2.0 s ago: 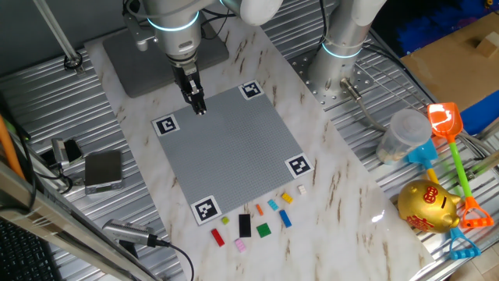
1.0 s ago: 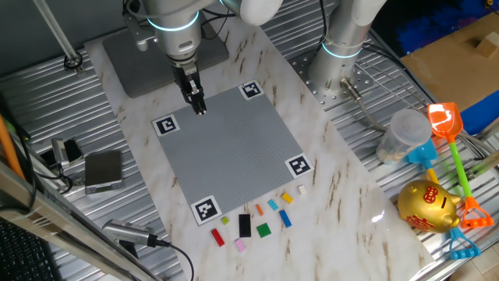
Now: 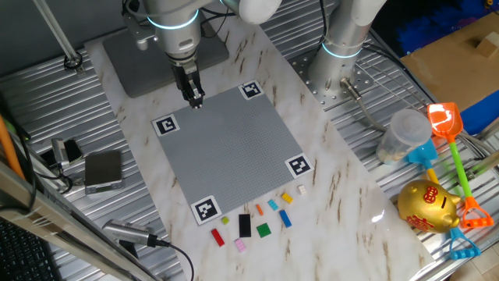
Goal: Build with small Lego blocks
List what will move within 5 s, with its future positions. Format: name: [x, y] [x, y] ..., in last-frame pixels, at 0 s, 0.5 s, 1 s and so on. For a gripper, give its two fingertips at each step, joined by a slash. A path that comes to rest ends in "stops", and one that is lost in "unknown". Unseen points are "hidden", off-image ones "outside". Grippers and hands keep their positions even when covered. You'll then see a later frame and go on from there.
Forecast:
gripper: [196, 109]/[189, 97] [193, 104]/[193, 103] [193, 103]/[193, 103] [193, 103]/[193, 103] [193, 103]/[193, 103] [193, 103]/[193, 103] [192, 106]/[192, 106] [188, 109]/[188, 109] [182, 107]/[182, 107] [182, 105]/[182, 105] [187, 115]/[187, 115]

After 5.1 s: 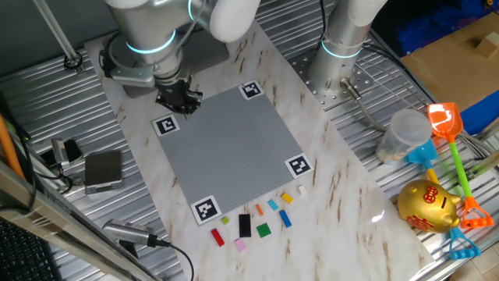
gripper: [187, 117]/[187, 117] [190, 122]/[190, 122] [192, 123]/[192, 123] [192, 123]/[192, 123] [192, 123]/[192, 123] [193, 123]/[193, 123] [193, 123]/[193, 123] [196, 140]/[196, 140] [205, 163]/[205, 163] [208, 169]/[208, 169] [207, 170]/[207, 170]

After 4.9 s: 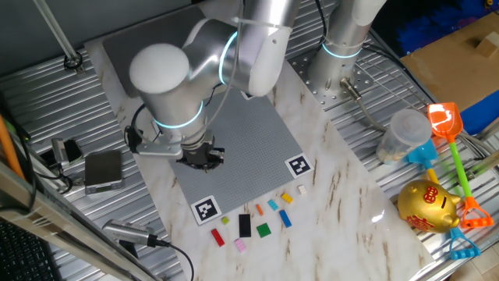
gripper: [207, 170]/[207, 170] [207, 170]/[207, 170] [209, 189]/[209, 189] [219, 206]/[219, 206] [226, 209]/[226, 209] stops

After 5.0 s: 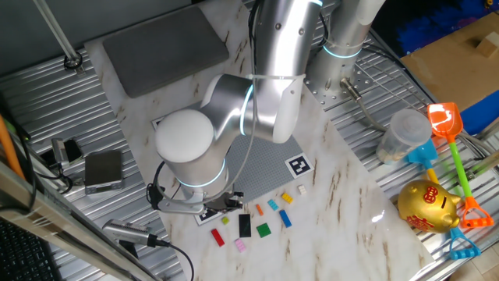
gripper: [226, 210]/[226, 210] [226, 209]/[226, 209] [225, 210]/[225, 210] [228, 211]/[228, 211] [243, 211]/[243, 211] [248, 220]/[248, 220] [249, 220]/[249, 220] [249, 220]/[249, 220] [249, 220]/[249, 220] [249, 221]/[249, 221] [249, 227]/[249, 227]

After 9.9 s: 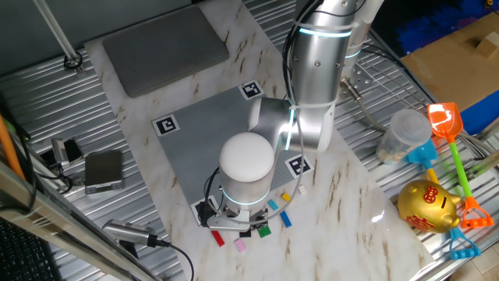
black Lego plate: [245, 226] [245, 226] [244, 226] [244, 226] [244, 225] [243, 223] [243, 222] [242, 214] [241, 207] stops
gripper: [252, 227]/[239, 227] [252, 227]/[238, 227] [250, 227]/[240, 227] [250, 227]/[240, 227] [250, 227]/[241, 227] [250, 227]/[241, 227] [248, 224]/[238, 223] [247, 217]/[237, 217] [245, 208]/[235, 209] stops

